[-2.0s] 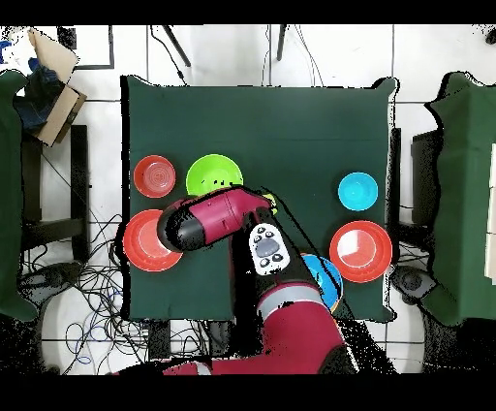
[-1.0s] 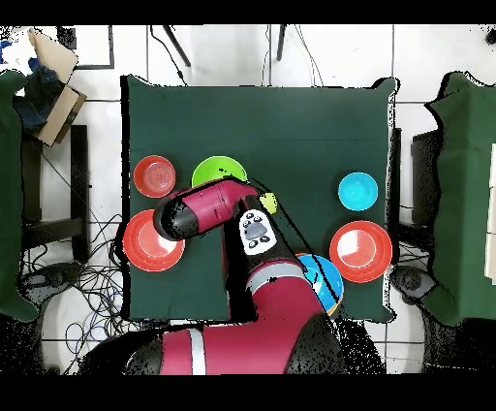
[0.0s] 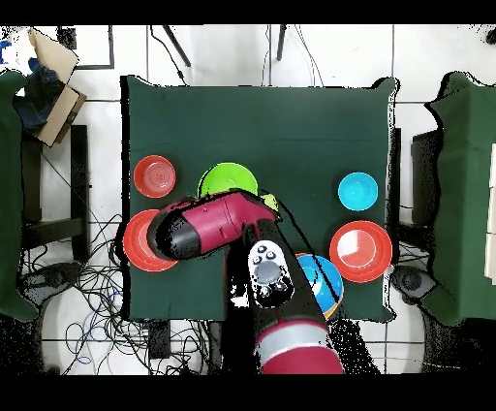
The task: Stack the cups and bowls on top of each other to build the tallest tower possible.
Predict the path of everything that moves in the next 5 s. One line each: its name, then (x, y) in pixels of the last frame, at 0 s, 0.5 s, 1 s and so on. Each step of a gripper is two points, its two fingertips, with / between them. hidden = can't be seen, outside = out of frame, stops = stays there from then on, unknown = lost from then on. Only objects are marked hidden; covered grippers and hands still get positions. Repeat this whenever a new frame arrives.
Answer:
green bowl: (228, 192) (238, 204) (272, 238) (290, 272) (295, 288) (297, 294) (300, 294) stops
large blue bowl: (312, 285) (312, 285) (312, 285) (312, 285) (311, 287) (305, 291) stops
gripper: (201, 200)/(201, 200) (208, 209)/(208, 209) (242, 240)/(242, 240) (262, 274)/(262, 274) (268, 299)/(268, 299) (270, 310)/(271, 310) (263, 309)/(279, 305) (259, 303)/(276, 299) (249, 292)/(266, 289) (240, 296)/(257, 291) (244, 301)/(260, 294)

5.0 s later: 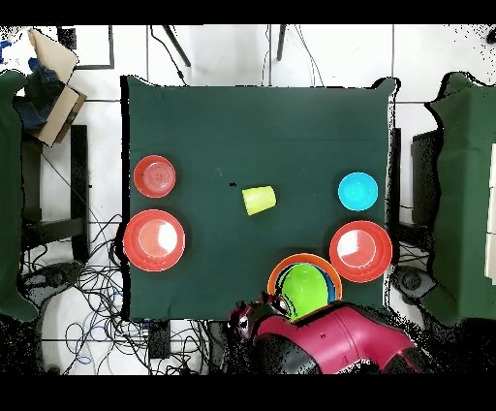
gripper: (244, 301)/(260, 294) (236, 296)/(250, 286) (229, 286)/(243, 276) (246, 278)/(261, 271) (261, 272)/(278, 268) (261, 273)/(277, 267) (256, 278)/(272, 271) (278, 283)/(293, 277) (284, 295)/(300, 288) (271, 304)/(284, 295) (260, 312)/(273, 302)

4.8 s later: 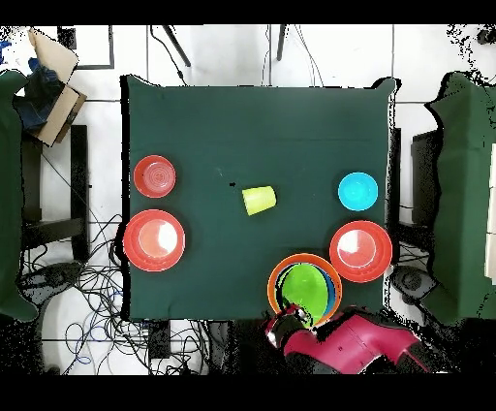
green bowl: (302, 293) (295, 295) (276, 285) (277, 285) (297, 287) (318, 288) (307, 279) (271, 241) (257, 243) (257, 239) (260, 236)
yellow-green cup: (259, 200) (259, 200) (259, 200) (259, 200) (259, 200) (259, 200) (259, 200) (258, 198) (250, 183) (252, 186) (259, 190)
large blue bowl: (305, 292) (298, 293) (283, 282) (283, 281) (301, 283) (308, 280) (308, 278) (302, 271) (317, 277) (315, 276) (313, 275)
orange bowl: (305, 290) (305, 290) (303, 279) (304, 275) (307, 276) stops
gripper: (265, 310)/(278, 300) (255, 312)/(267, 302) (253, 302)/(253, 301) (255, 302)/(256, 302) (264, 295)/(264, 295) (294, 286)/(294, 286) (289, 285)/(291, 284) (275, 274)/(292, 269) (268, 272)/(285, 266) (264, 272)/(281, 265) (262, 271)/(279, 264)

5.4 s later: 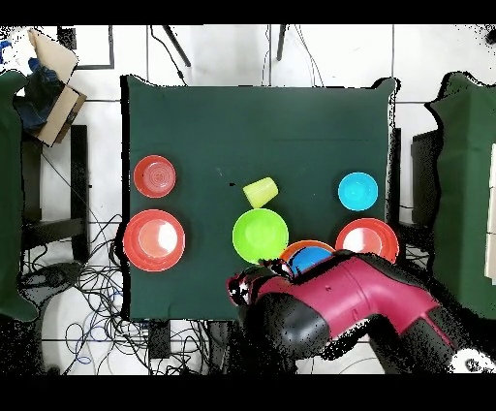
gripper: (243, 270)/(259, 261) (215, 256)/(232, 246) (187, 232)/(204, 222) (175, 216)/(191, 206) (192, 206)/(207, 197) (207, 212)/(222, 203) (230, 224)/(245, 217) (244, 231)/(259, 226) (244, 237)/(259, 232) (237, 238)/(251, 233) (235, 241)/(249, 236)

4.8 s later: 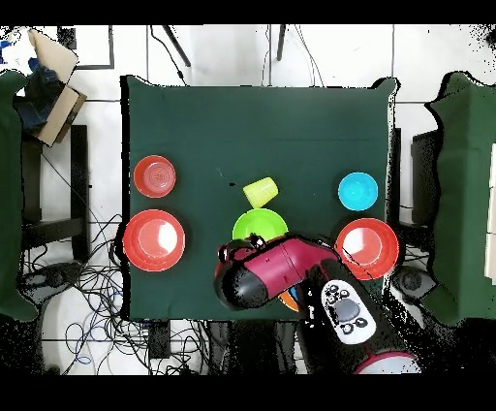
green bowl: (260, 236) (260, 236) (260, 236) (260, 236) (260, 236) (260, 236) (264, 233) (274, 229) (284, 228) (293, 235) (283, 226)
gripper: (235, 240)/(250, 235) (230, 240)/(244, 235) (224, 236)/(237, 230) (226, 235)/(239, 230) (232, 237)/(245, 232) (231, 236)/(244, 231) (238, 236)/(240, 236) (244, 228)/(245, 228) (261, 229)/(261, 229) (262, 232)/(262, 232) (248, 225)/(248, 225)

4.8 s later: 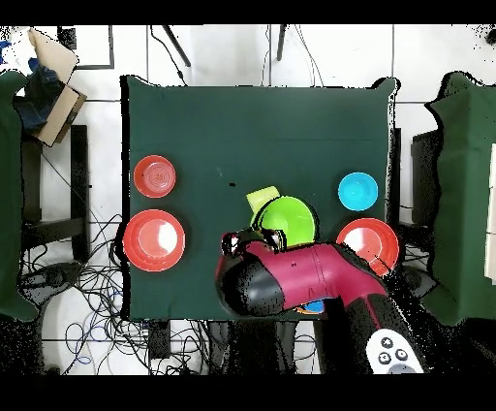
green bowl: (285, 227) (281, 225) (291, 234) (294, 243) (296, 247) (309, 256) (319, 262) (320, 266) (329, 277) (302, 275) (314, 274)
gripper: (253, 227)/(253, 227) (250, 226)/(250, 226) (262, 235)/(262, 235) (266, 245)/(266, 245) (269, 249)/(269, 249) (284, 258)/(284, 258) (292, 264)/(292, 264) (293, 268)/(293, 268) (301, 279)/(301, 279) (294, 283)/(311, 280) (286, 278)/(303, 274)

